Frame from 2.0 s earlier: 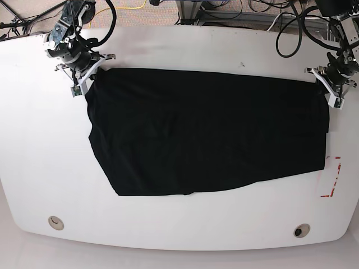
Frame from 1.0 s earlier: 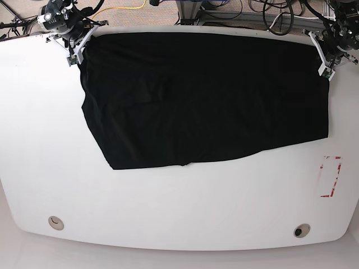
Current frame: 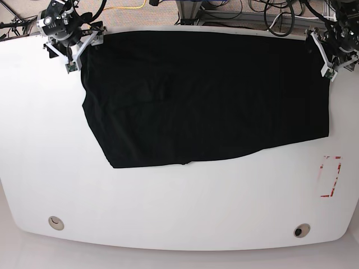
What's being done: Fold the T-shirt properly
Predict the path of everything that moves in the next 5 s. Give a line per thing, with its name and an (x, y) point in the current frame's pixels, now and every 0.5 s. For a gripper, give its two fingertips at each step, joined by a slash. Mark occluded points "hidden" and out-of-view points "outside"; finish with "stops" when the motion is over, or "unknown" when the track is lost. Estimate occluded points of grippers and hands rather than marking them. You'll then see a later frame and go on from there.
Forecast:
black T-shirt: (203, 96) (203, 97) (201, 98) (191, 94) (190, 93) (190, 93) (192, 92) (195, 92) (195, 92) (193, 90) (192, 91)
robot's left gripper: (331, 69)/(309, 57) (345, 83)/(322, 72) (344, 84)/(321, 73) (347, 78)/(324, 68) (329, 80)/(306, 68) (305, 71)/(282, 60) (309, 69)/(286, 58) (313, 72)/(291, 60) (313, 72)/(291, 60) (313, 71)/(291, 60) (313, 74)/(291, 63)
robot's right gripper: (97, 50)/(72, 55) (90, 69)/(64, 74) (81, 60)/(57, 65) (79, 35)/(57, 40) (84, 28)/(62, 34) (76, 32)/(53, 36) (85, 41)/(64, 44) (105, 53)/(98, 55) (102, 55)/(96, 56) (79, 43)/(73, 44) (72, 42)/(66, 43)

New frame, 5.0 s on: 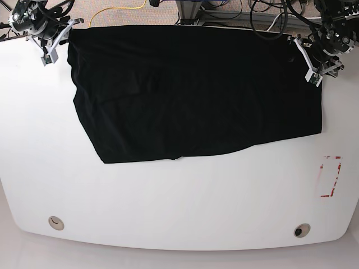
robot's left gripper: (313, 74)/(291, 63) (313, 74)/(291, 63) (313, 76)/(291, 65) (317, 81)/(294, 69) (322, 90)/(299, 79) (325, 95)/(301, 84) (347, 105)/(323, 98) outside/(347, 117) (349, 122)/(325, 126) (333, 131)/(310, 135) (319, 139)/(295, 141)
robot's right gripper: (72, 42)/(66, 43) (60, 54)/(53, 56) (65, 80)/(58, 82) (81, 123)/(57, 127) (96, 151)/(74, 152) (113, 153)/(94, 153) (123, 153)/(110, 155) (122, 153)/(117, 153) (122, 151)/(118, 152) stops

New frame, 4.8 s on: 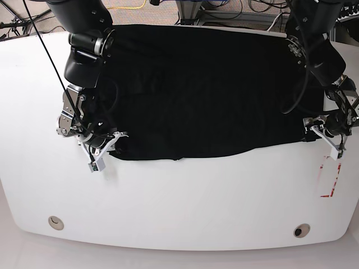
black T-shirt: (196, 92) (196, 92) (196, 92) (196, 92) (197, 90) (198, 86) (199, 79) (197, 71) (198, 62) (199, 59) (200, 58)
robot's left gripper: (326, 140)/(303, 143) (316, 140)/(296, 141) (308, 139)/(302, 139) (309, 139)/(308, 139) (316, 142)/(315, 142) (318, 135)/(316, 135) (319, 130)/(318, 130) (323, 128)/(322, 128) (323, 111)/(322, 111) (330, 106)/(314, 101) (338, 117)/(317, 111)
robot's right gripper: (123, 150)/(118, 150) (122, 150)/(118, 150) (120, 148)/(117, 149) (114, 147)/(113, 147) (101, 155)/(99, 155) (92, 143)/(90, 143) (88, 119)/(86, 119) (91, 89)/(89, 89) (96, 68)/(88, 70) (113, 62)/(89, 70) (116, 79)/(94, 85)

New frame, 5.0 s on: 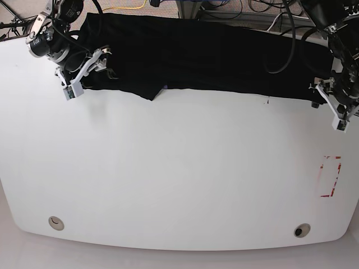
black T-shirt: (200, 58) (200, 58) (201, 63) (200, 74) (197, 88) stops
robot's left gripper: (338, 117)/(317, 111) (332, 105)/(315, 100) (321, 89)/(319, 89) (311, 95)/(308, 94) (309, 112)/(306, 112) (325, 125)/(317, 124) (332, 128)/(313, 125) (327, 129)/(309, 127) (314, 128)/(309, 127) (311, 128)/(311, 128) (320, 124)/(320, 124)
robot's right gripper: (116, 79)/(94, 85) (115, 74)/(105, 77) (107, 69)/(103, 70) (110, 93)/(107, 94) (105, 103)/(101, 104) stops

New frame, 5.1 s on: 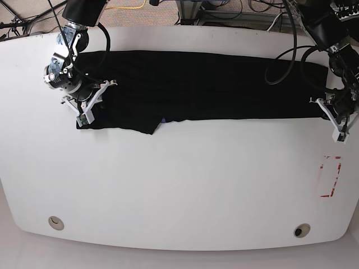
black T-shirt: (197, 90) (197, 88) (198, 87) (198, 86) (197, 84) (195, 78) stops
robot's left gripper: (325, 121)/(324, 121) (330, 114)/(330, 113) (329, 102)/(329, 102) (328, 90)/(327, 90) (342, 90)/(324, 82) (345, 115)/(327, 106) (327, 93)/(317, 90) (320, 84)/(314, 82) (320, 88)/(314, 86) stops
robot's right gripper: (106, 103)/(103, 104) (108, 104)/(104, 105) (110, 105)/(107, 106) (111, 105)/(107, 106) (111, 104)/(108, 104) (109, 96)/(105, 97) (106, 101)/(102, 103) (103, 106)/(96, 108) (122, 111)/(98, 119) (143, 120)/(120, 128) (154, 119)/(132, 127)

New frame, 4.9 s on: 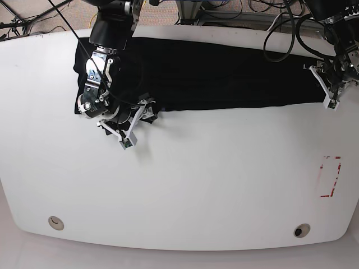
robot's right gripper: (152, 120)/(130, 127) (150, 121)/(141, 124) (144, 122)/(143, 123) (143, 113)/(142, 114) (149, 90)/(148, 91) (154, 73)/(153, 74) (151, 57)/(147, 59) (136, 57)/(123, 62) (136, 81)/(125, 86) (141, 88)/(129, 93) (101, 72)/(92, 75)

